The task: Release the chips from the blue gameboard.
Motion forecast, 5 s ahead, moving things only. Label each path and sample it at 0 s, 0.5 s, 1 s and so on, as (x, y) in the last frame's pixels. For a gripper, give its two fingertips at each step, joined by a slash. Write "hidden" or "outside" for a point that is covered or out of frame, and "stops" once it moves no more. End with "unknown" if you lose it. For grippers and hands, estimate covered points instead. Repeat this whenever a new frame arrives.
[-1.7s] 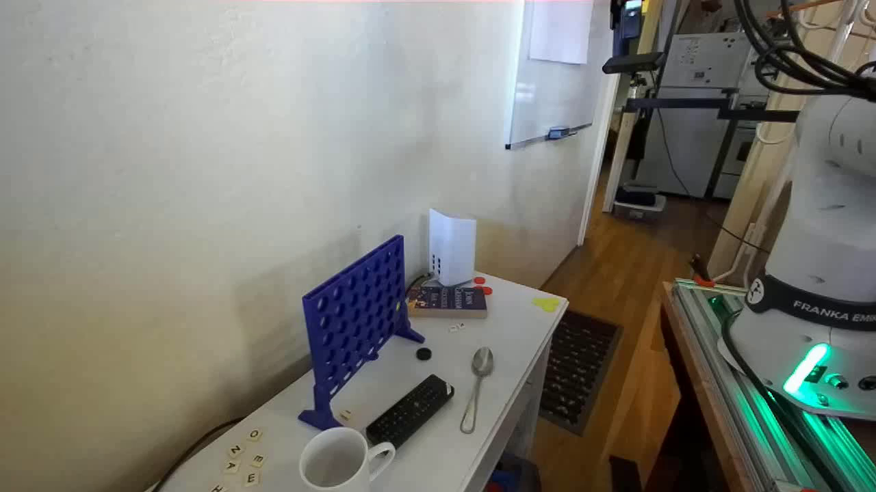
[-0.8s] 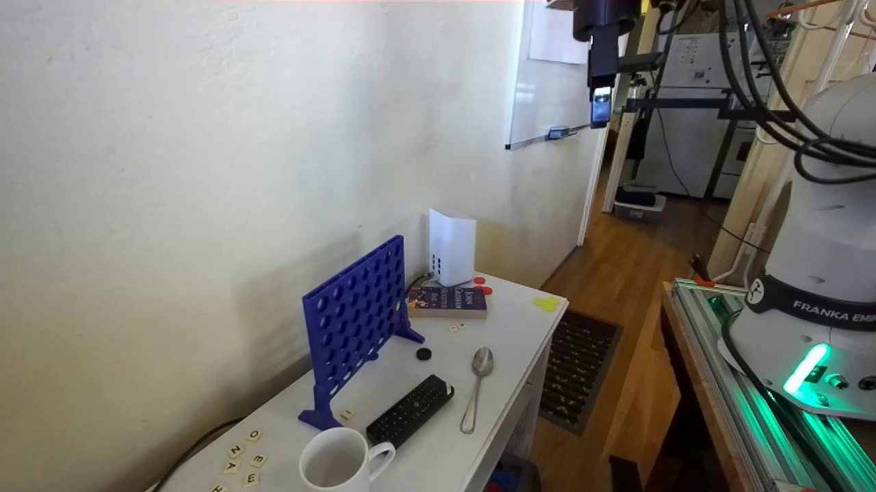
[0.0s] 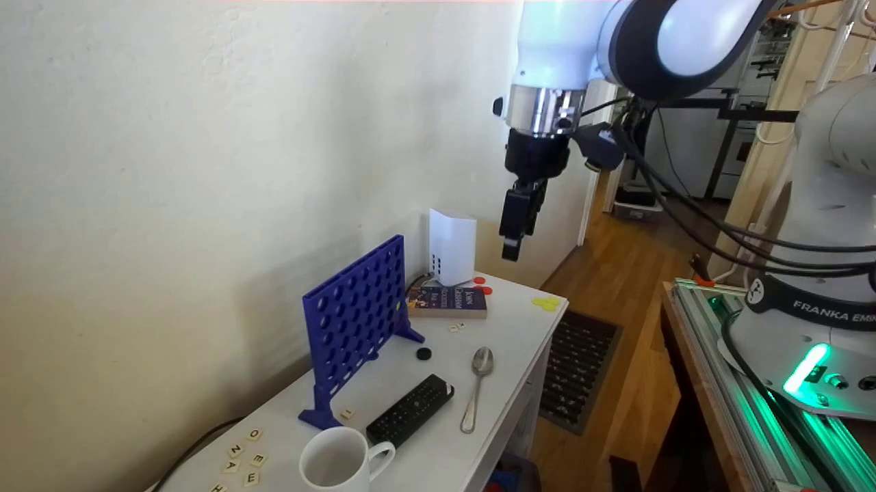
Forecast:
gripper: (524, 234)/(509, 257) (526, 262)/(512, 288) (511, 295)/(498, 325) (467, 329)/(444, 358) (413, 332)/(383, 362) (413, 333)/(383, 363) (411, 336)/(386, 368) (401, 342)/(378, 373) (400, 345)/(375, 373) stops

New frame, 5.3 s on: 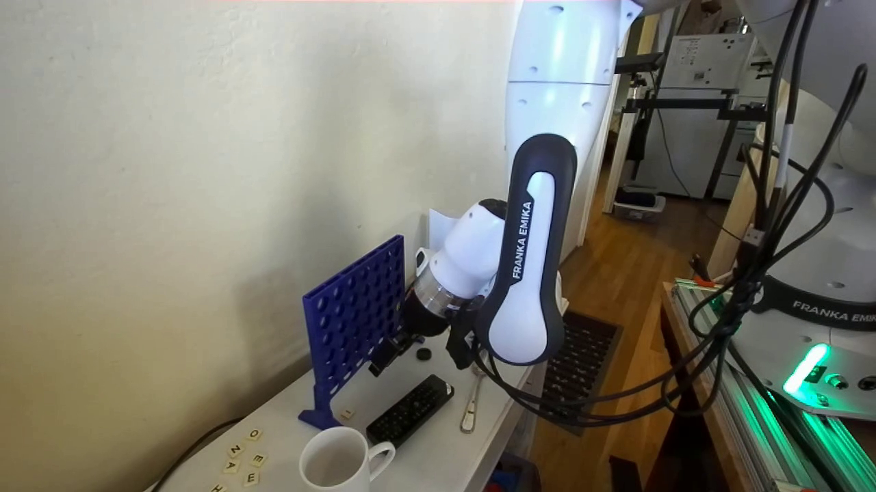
gripper: (401, 348)/(374, 372) (390, 344)/(363, 367) (387, 346)/(363, 368) (384, 350)/(363, 370) (380, 353)/(361, 370) (378, 352)/(363, 366) (376, 352)/(363, 364) (368, 357)/(368, 357) (370, 356)/(370, 357) (404, 336)/(395, 345) (444, 287)/(423, 305)

